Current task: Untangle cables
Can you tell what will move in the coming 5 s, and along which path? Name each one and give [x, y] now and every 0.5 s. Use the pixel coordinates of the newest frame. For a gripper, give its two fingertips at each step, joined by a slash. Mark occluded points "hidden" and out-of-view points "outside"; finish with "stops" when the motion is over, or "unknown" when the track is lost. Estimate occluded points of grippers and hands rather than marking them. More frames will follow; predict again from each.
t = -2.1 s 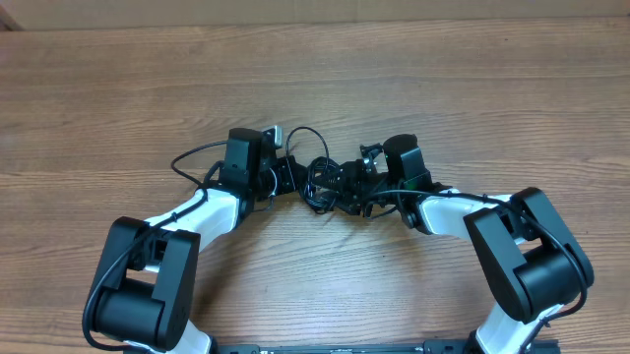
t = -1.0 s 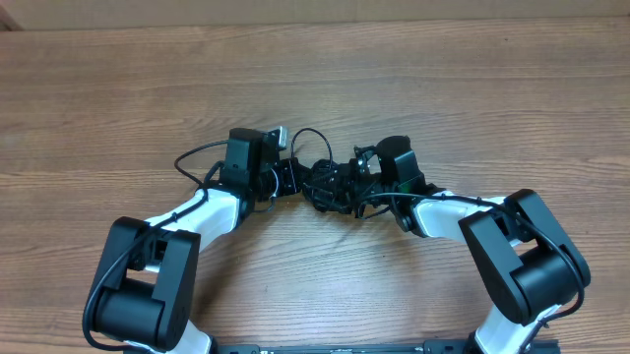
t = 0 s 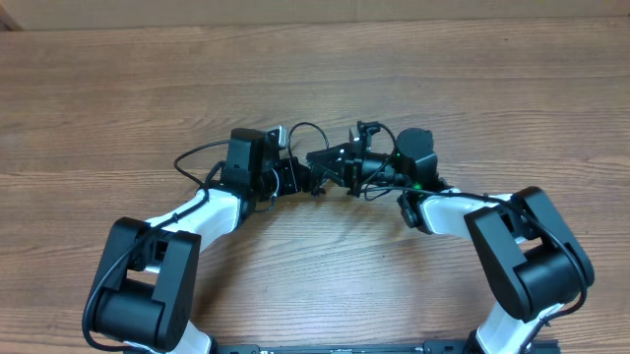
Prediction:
robot's left gripper: [307, 173]/[307, 173] [293, 171]/[293, 171] [292, 172]/[292, 172] [292, 173]/[294, 172] [278, 176]/[299, 164] [283, 178]/[304, 169] [298, 178]/[308, 173] [302, 175]/[306, 173] [311, 177]/[312, 176] [313, 177]/[315, 176] [321, 182]/[323, 181]
robot's right gripper: [310, 158]/[310, 158] [340, 172]/[340, 172] [337, 183]/[342, 196] [321, 183]/[328, 199] [326, 177]/[334, 197] [331, 179]/[338, 194] [320, 192]/[333, 204] [326, 189]/[332, 193] [326, 182]/[326, 182] [318, 169]/[318, 169] [319, 167]/[319, 167]

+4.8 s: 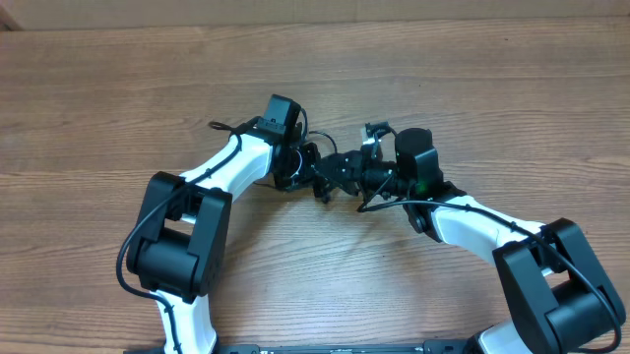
tangled black cables: [322, 171] [321, 175] [330, 178] [335, 173] [337, 167] [337, 169] [338, 171] [337, 172] [331, 167] [326, 159] [329, 160]
robot's left gripper: [321, 180]/[323, 179] [320, 181]/[322, 180] [316, 178]/[318, 177] [323, 163]/[325, 163] [328, 157]/[330, 158] [327, 161]/[329, 162] [328, 161]/[330, 162] [330, 162]/[332, 163] [317, 153]/[319, 154] stops
robot's right gripper: [319, 168]/[319, 168] [315, 159]/[315, 159] [332, 181]/[332, 181] [342, 193]/[342, 193] [338, 184]/[338, 184] [341, 181]/[341, 181] [341, 181]/[341, 181] [332, 178]/[343, 186] [340, 165]/[355, 178] [358, 162]/[369, 176] [360, 160]/[371, 173]

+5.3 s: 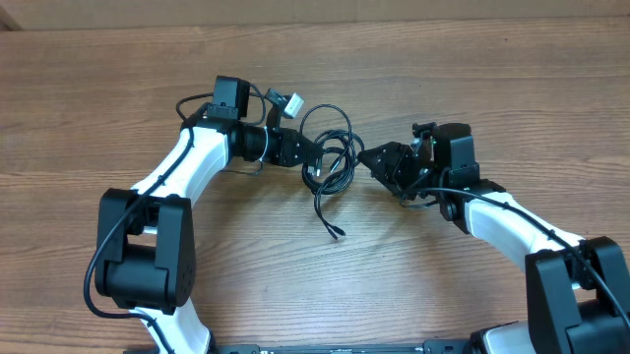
tangled black cables: [331, 161] [329, 160] [329, 162] [329, 165] [343, 172] [348, 174] [348, 174] [350, 173] [353, 165] [347, 153] [345, 144]
robot's left gripper: [320, 152]/[321, 152] [320, 152]/[321, 152] [325, 149]/[326, 149] [322, 149]/[323, 149] [263, 131]/[263, 131] [284, 156]/[293, 152] [312, 174]/[330, 174] [320, 180]/[336, 179] [335, 180]/[336, 180] [328, 144]/[328, 144] [335, 125]/[335, 125]
robot's right gripper: [360, 157]/[371, 170] [352, 152]/[365, 162] [356, 154]/[362, 159] [371, 167]/[371, 167] [397, 167]/[397, 167] [398, 166]/[398, 166] [398, 166]/[398, 166] [398, 166]/[398, 166] [399, 166]/[399, 166] [398, 167]/[398, 167] [372, 160]/[376, 162]

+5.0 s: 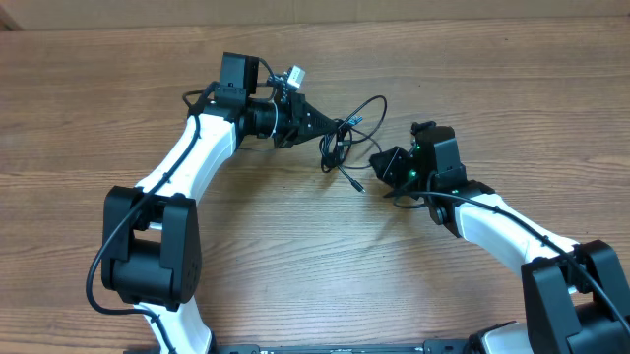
tangled black cables: [345, 144] [338, 154] [323, 169] [313, 165] stops
robot's left gripper: [335, 125]/[335, 125] [331, 132]/[331, 132] [302, 151]/[302, 150] [288, 163]/[288, 163] [285, 165]/[285, 164] [283, 166]/[283, 166] [283, 170]/[283, 170] [288, 178]/[288, 178] stops
robot's right gripper: [372, 160]/[376, 162] [369, 163]/[390, 177] [375, 156]/[399, 177] [360, 164]/[379, 171] [335, 172]/[350, 183] [342, 183]/[345, 192] [323, 185]/[330, 198] [322, 176]/[328, 188] [318, 176]/[324, 188] [317, 175]/[323, 186] [319, 171]/[326, 182]

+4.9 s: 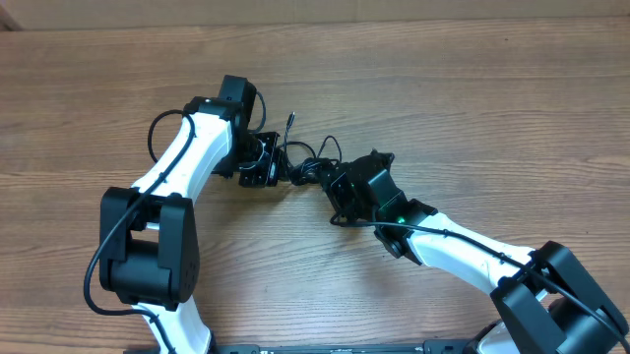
tangled black cables: [311, 164] [309, 164] [308, 164] [308, 166] [307, 168] [301, 171] [298, 173] [299, 172] [304, 174] [315, 178] [318, 180]
robot's left gripper: [289, 178]/[289, 178] [289, 178]/[289, 178] [289, 178]/[289, 177] [289, 178]/[289, 177] [274, 170]/[274, 170] [261, 164]/[261, 163] [254, 154]/[254, 154] [252, 156]/[252, 156] [256, 160]/[256, 160] [258, 170]/[268, 166] [282, 184]/[301, 178]
robot's right gripper: [319, 172]/[326, 184] [317, 168]/[324, 179] [316, 169]/[321, 178] [318, 173]/[318, 174] [326, 181]/[326, 181] [326, 198]/[327, 198] [334, 197]/[334, 197] [347, 197]/[347, 197] [362, 200]/[362, 200] [381, 193]/[381, 193] [376, 172]/[391, 192]

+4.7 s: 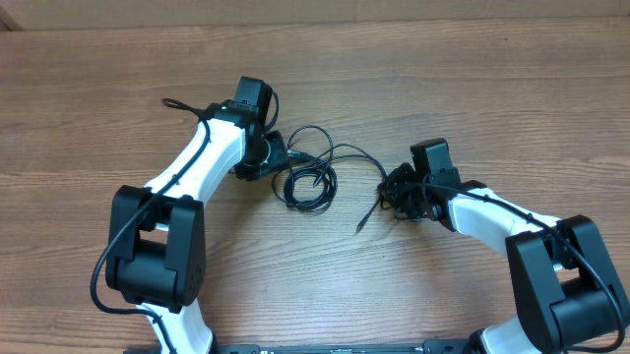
tangled black cables: [317, 179] [318, 180] [318, 184] [315, 174] [314, 171] [313, 172] [314, 172] [316, 171] [318, 168] [319, 163] [320, 159]
robot's left gripper: [268, 172]/[285, 165] [286, 193]/[304, 188] [285, 203]/[286, 203] [277, 176]/[277, 176] [258, 175]/[292, 175] [264, 182]/[284, 180] [276, 179]/[276, 179] [278, 176]/[279, 176] [286, 144]/[286, 144] stops
robot's right gripper: [382, 189]/[384, 191] [374, 167]/[392, 192] [373, 165]/[393, 193] [371, 162]/[393, 193] [370, 161]/[393, 193] [370, 161]/[393, 193] [370, 161]/[393, 193] [369, 159]/[394, 188] [369, 159]/[395, 187] [374, 152]/[400, 180] [370, 149]/[395, 169]

